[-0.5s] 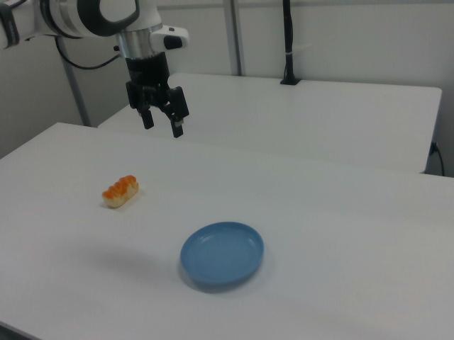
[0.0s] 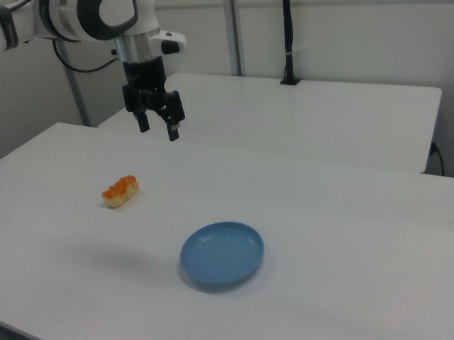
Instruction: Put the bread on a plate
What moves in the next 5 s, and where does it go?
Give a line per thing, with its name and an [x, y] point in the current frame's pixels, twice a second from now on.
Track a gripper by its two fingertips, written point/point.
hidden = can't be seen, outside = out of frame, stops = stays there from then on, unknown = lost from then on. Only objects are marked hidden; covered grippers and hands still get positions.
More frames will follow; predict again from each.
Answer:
orange-topped bread: [121, 191] [121, 191] [121, 191] [121, 191] [121, 191] [120, 191] [120, 191] [118, 185] [132, 180] [168, 187] [203, 195]
gripper: [174, 140]/[147, 132] [173, 140]/[147, 132] [155, 141]/[131, 132] [139, 157]/[117, 149] [131, 180]/[111, 173] [125, 195]/[106, 188] [126, 198]/[111, 192] [121, 195]/[117, 193] [124, 170]/[119, 169] [176, 163]/[171, 161] [206, 201]/[200, 199]

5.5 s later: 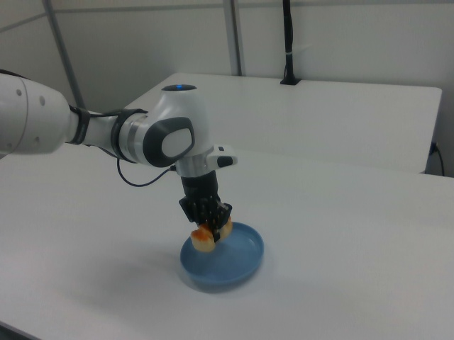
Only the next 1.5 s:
orange-topped bread: [211, 234] [213, 239] [214, 245] [215, 249]
gripper: [215, 240]/[207, 238] [225, 244]/[200, 235] [225, 209]/[201, 199] [180, 156]/[155, 150]

